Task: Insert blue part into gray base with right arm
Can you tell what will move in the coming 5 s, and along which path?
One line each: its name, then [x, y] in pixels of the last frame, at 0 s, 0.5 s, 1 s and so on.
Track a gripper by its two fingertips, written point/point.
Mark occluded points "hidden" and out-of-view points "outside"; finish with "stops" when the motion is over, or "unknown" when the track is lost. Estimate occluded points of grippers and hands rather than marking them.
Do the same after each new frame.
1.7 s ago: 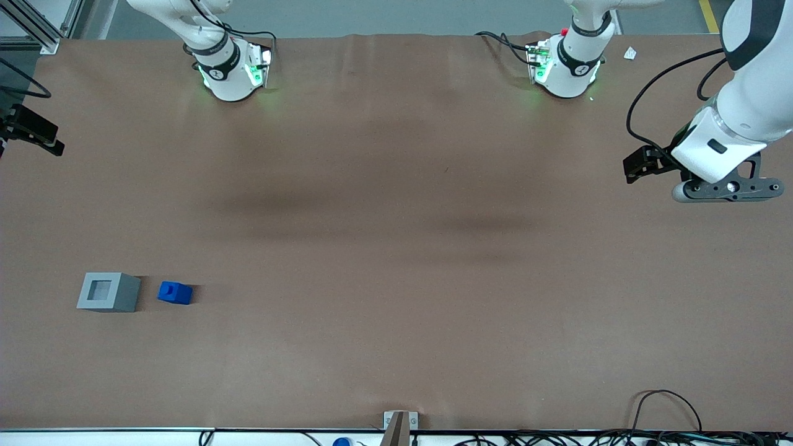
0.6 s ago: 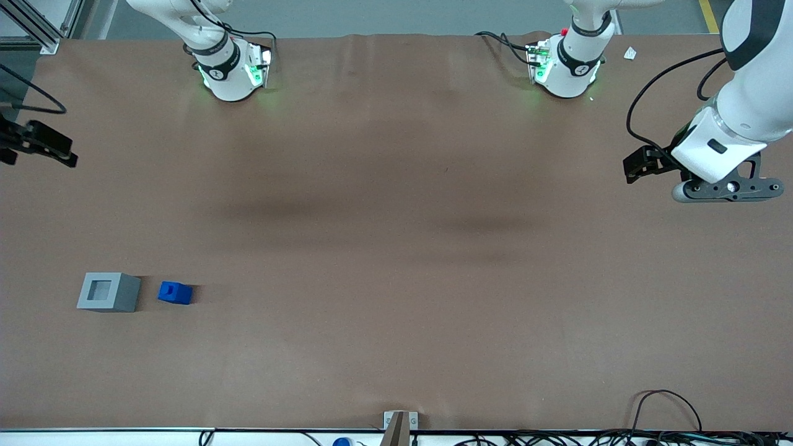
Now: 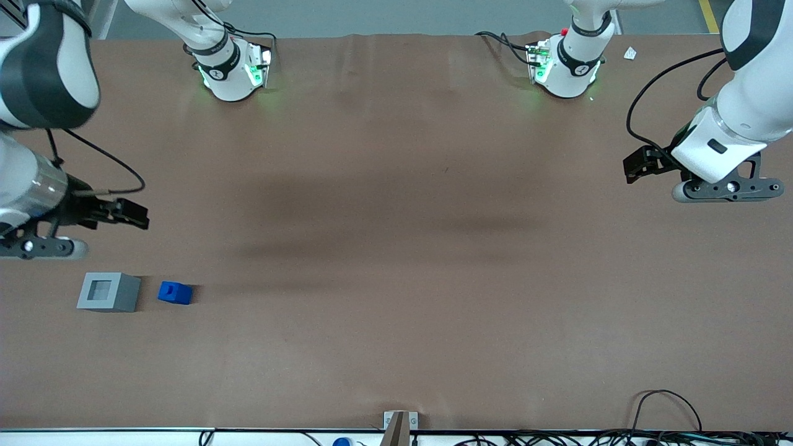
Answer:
left gripper: [147, 219]/[147, 228] [161, 241]/[160, 249] [175, 263]/[173, 271] [188, 284]/[186, 291] [180, 283]/[177, 290] [183, 284]/[181, 292] [188, 286]/[186, 295] [190, 287]/[188, 296] [184, 287]/[183, 296] stops

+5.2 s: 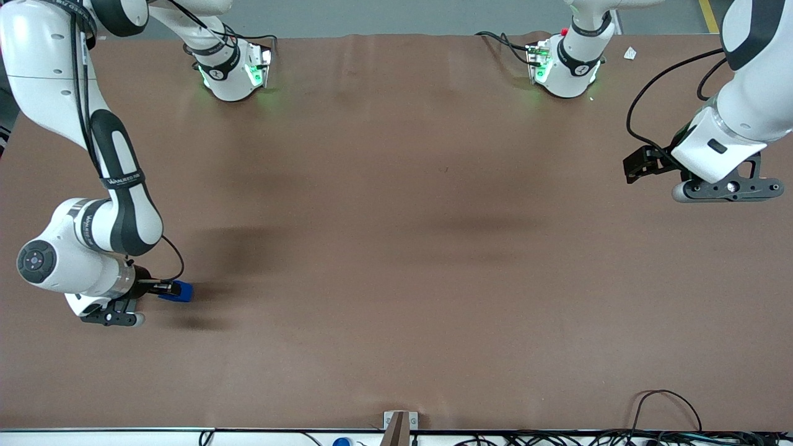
blue block part: [176, 291] [152, 288] [105, 284] [89, 286] stops
left gripper: [181, 286]/[180, 295] [156, 285]/[155, 293] [107, 280]/[106, 288] [91, 281]/[89, 290] stops

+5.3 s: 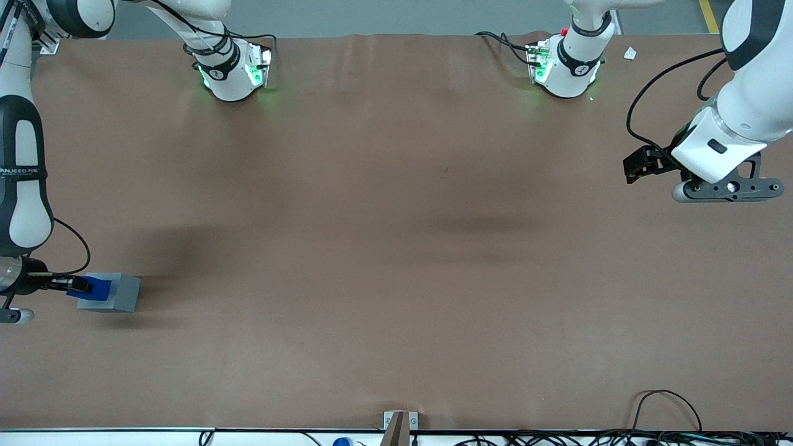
left gripper: [92, 284]/[90, 291] [95, 282]/[94, 289] [98, 280]/[97, 287] [101, 279]/[100, 286] [103, 279]/[102, 286] [104, 279]/[103, 286] [106, 277]/[104, 285] [93, 262]/[92, 270] [81, 243]/[79, 252] [66, 176]/[63, 186] [88, 166]/[84, 176]

